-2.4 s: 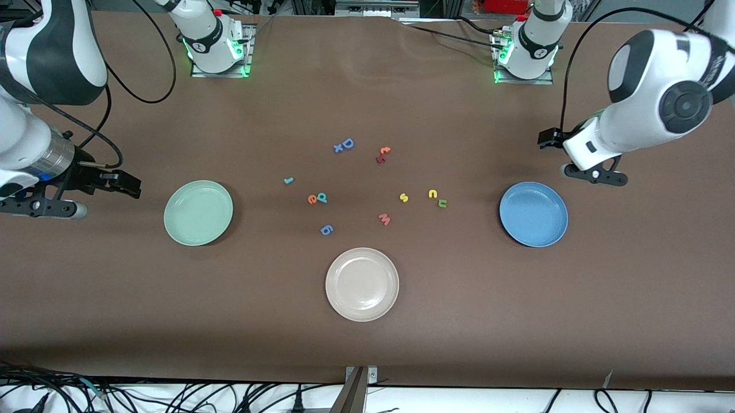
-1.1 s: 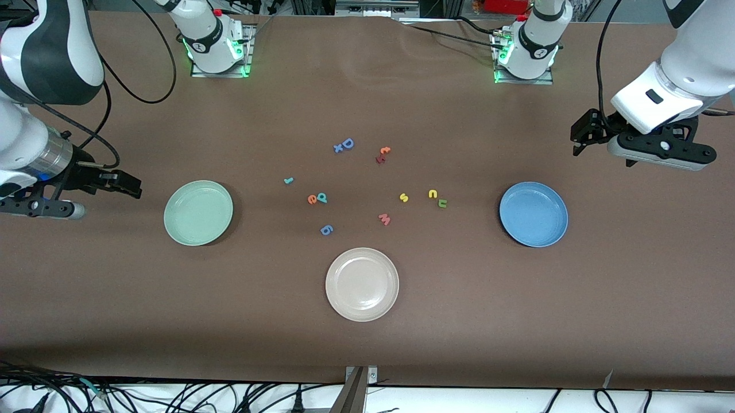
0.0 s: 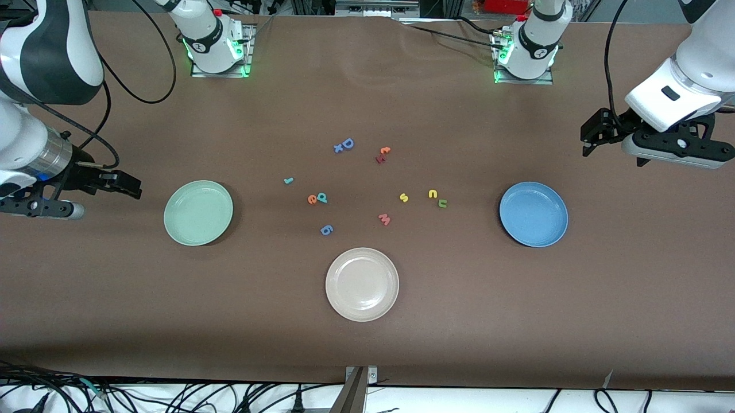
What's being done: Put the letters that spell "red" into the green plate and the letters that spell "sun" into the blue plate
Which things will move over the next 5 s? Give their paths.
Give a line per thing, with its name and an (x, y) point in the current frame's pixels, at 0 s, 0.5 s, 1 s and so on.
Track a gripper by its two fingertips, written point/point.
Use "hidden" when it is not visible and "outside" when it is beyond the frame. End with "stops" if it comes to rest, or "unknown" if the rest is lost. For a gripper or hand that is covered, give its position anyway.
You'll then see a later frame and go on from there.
robot's left gripper: (586, 153)/(635, 161) (588, 152)/(638, 161) (596, 147)/(645, 154) (597, 148)/(645, 153) (597, 146)/(644, 150) (597, 146)/(644, 150) (597, 145)/(644, 150) (597, 145)/(644, 150) (596, 145)/(644, 149) (596, 145)/(643, 149) (581, 142)/(628, 148)
robot's right gripper: (98, 192)/(138, 196) (102, 192)/(141, 196) (102, 192)/(141, 196) (100, 193)/(139, 197) (99, 192)/(138, 197) (102, 192)/(141, 196) (103, 192)/(141, 196) (105, 192)/(143, 196) (136, 189)/(173, 196) (199, 193)/(233, 203) (245, 180)/(272, 196)

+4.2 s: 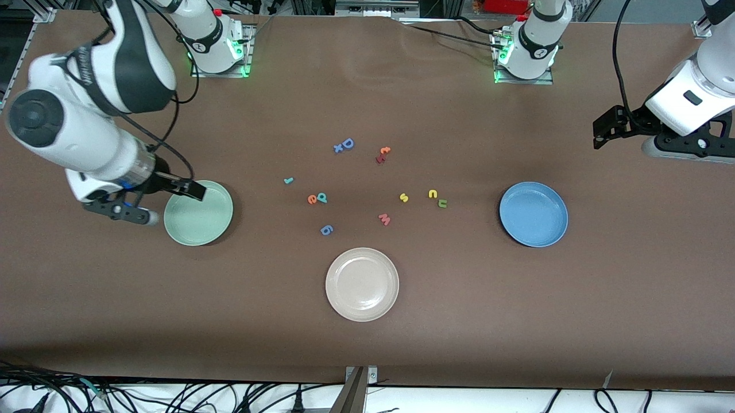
robot's left gripper: (596, 145)/(644, 149) (595, 144)/(642, 149) (557, 142)/(603, 151) (528, 164)/(567, 174) (509, 179)/(547, 182) (477, 201)/(508, 191) (437, 208)/(462, 190) (430, 213)/(446, 197) (430, 208)/(439, 199) (433, 211)/(443, 201) (437, 211)/(443, 204)
robot's right gripper: (165, 188)/(201, 197) (229, 189)/(259, 203) (256, 174)/(280, 191) (271, 168)/(290, 187) (280, 174)/(292, 188) (287, 173)/(295, 183) (287, 174)/(295, 183) (287, 176)/(295, 185) (289, 180)/(292, 183) (282, 180)/(285, 183) (221, 179)/(225, 182)

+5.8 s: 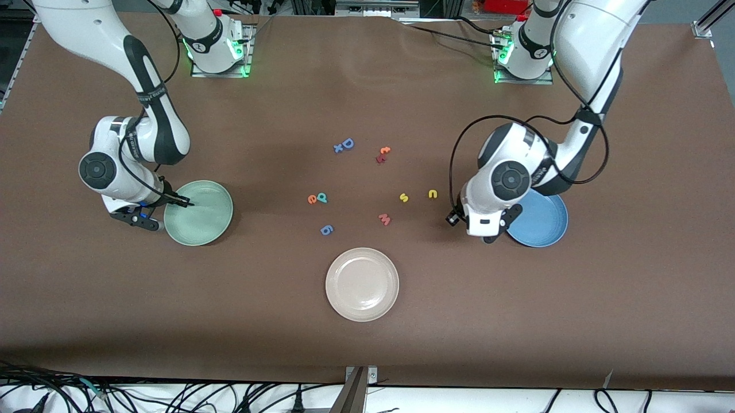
robot's left gripper: (453, 213)/(459, 206) (496, 220)/(504, 215) (519, 220)/(527, 215) (510, 221)/(532, 210) (464, 208)/(493, 198) (426, 197)/(455, 190) (419, 197)/(446, 191) (421, 197)/(440, 193) (424, 196)/(432, 195) (433, 198)/(441, 196) (476, 203)/(485, 202)
robot's right gripper: (178, 200)/(182, 202) (173, 204)/(187, 209) (184, 204)/(206, 212) (238, 196)/(259, 210) (284, 190)/(304, 209) (301, 189)/(318, 209) (307, 190)/(322, 209) (312, 194)/(322, 206) (312, 196)/(321, 206) stops

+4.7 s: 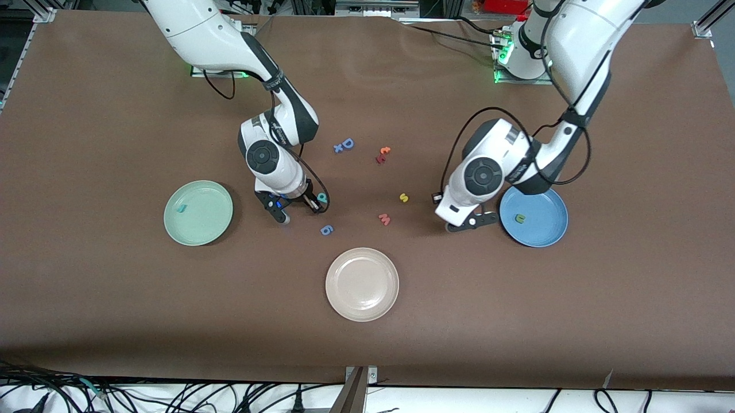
robot's left gripper: (446, 198)/(455, 196) (500, 206)/(509, 205) (526, 204)/(534, 204) (514, 203)/(540, 203) (457, 196)/(488, 195) (401, 193)/(431, 192) (394, 195)/(422, 195) (397, 196)/(414, 196) (400, 197)/(408, 197) (411, 200)/(419, 200) (464, 197)/(473, 198)
robot's right gripper: (311, 198)/(318, 205) (310, 197)/(315, 204) (290, 199)/(296, 205) (210, 197)/(219, 202) (188, 202)/(196, 205) (189, 203)/(206, 209) (226, 192)/(246, 203) (278, 186)/(296, 200) (307, 188)/(322, 205) (316, 186)/(328, 204) (321, 187)/(330, 202)

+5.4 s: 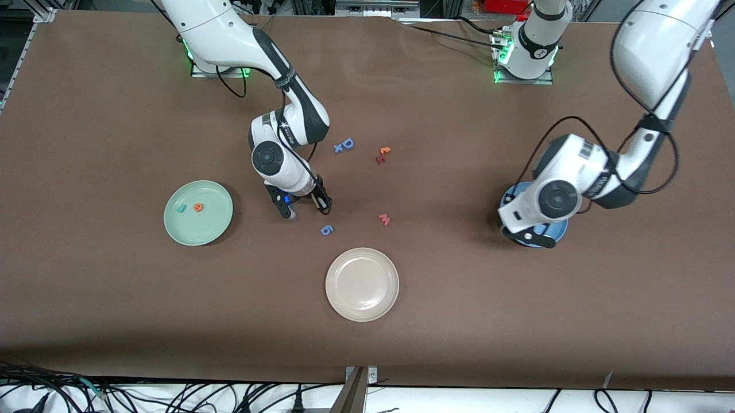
robot's left gripper: (521, 205)/(530, 207) (528, 198)/(536, 202) (515, 195)/(538, 203) (522, 189)/(557, 201) (575, 196)/(621, 204) (583, 195)/(630, 203) (598, 190)/(642, 192) (589, 158)/(635, 161) stops
robot's right gripper: (324, 191)/(329, 200) (324, 191)/(329, 200) (314, 192)/(320, 201) (262, 193)/(270, 201) (207, 193)/(217, 199) (204, 193)/(214, 198) (194, 197)/(219, 209) (172, 197)/(203, 210) (149, 192)/(185, 201) (134, 194)/(175, 200) (116, 183)/(158, 187)

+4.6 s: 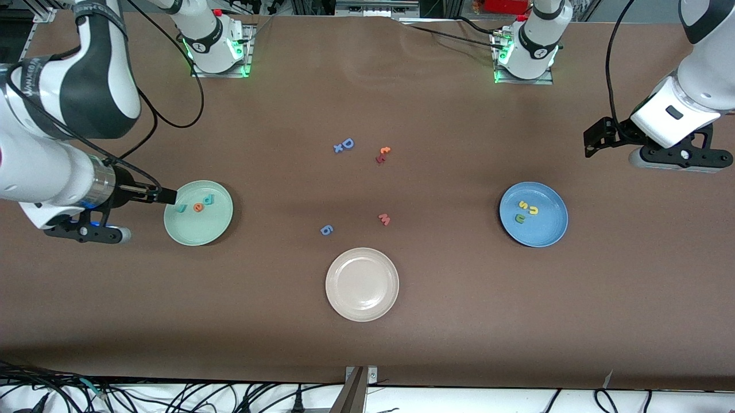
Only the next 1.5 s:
robot's right gripper: (132, 193)/(172, 199) (116, 182)/(158, 185) (112, 176)/(155, 178) (114, 177)/(157, 179)

